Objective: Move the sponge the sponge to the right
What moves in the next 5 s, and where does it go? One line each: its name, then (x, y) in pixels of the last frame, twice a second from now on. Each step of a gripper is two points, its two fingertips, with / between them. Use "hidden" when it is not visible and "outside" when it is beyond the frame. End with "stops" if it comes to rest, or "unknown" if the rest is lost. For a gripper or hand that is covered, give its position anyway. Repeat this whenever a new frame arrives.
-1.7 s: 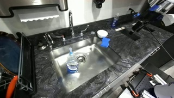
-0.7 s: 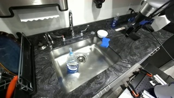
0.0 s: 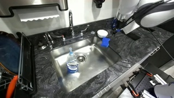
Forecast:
gripper: (123, 30)/(114, 35) (115, 33)/(106, 39) (114, 33)/(105, 39) (107, 34)/(99, 41) (102, 35)/(96, 43) (101, 39)/(97, 47) (101, 41)/(97, 49) (101, 40)/(99, 48) (102, 39)/(100, 48) (103, 41)/(102, 49) (103, 43)/(101, 50)

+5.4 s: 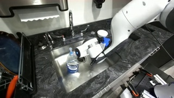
blue sponge: (105, 42) (105, 42) (105, 42) hidden hidden hidden hidden hidden hidden hidden (111, 43)
gripper: (103, 41)/(101, 49) (104, 41)/(103, 45) (105, 42)/(105, 42) (108, 36)/(108, 37) (112, 34)/(112, 34) (118, 37)/(118, 38) (119, 37)/(117, 41) (117, 36)/(113, 43) (117, 36)/(113, 43) (113, 37)/(108, 44) (113, 39)/(107, 44)

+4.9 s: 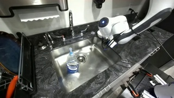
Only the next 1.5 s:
blue sponge: (111, 43) (116, 44) (119, 45) (119, 44)
gripper: (113, 39)/(107, 44) (121, 40)/(114, 45) (122, 40)/(115, 45) (115, 39)/(109, 44)

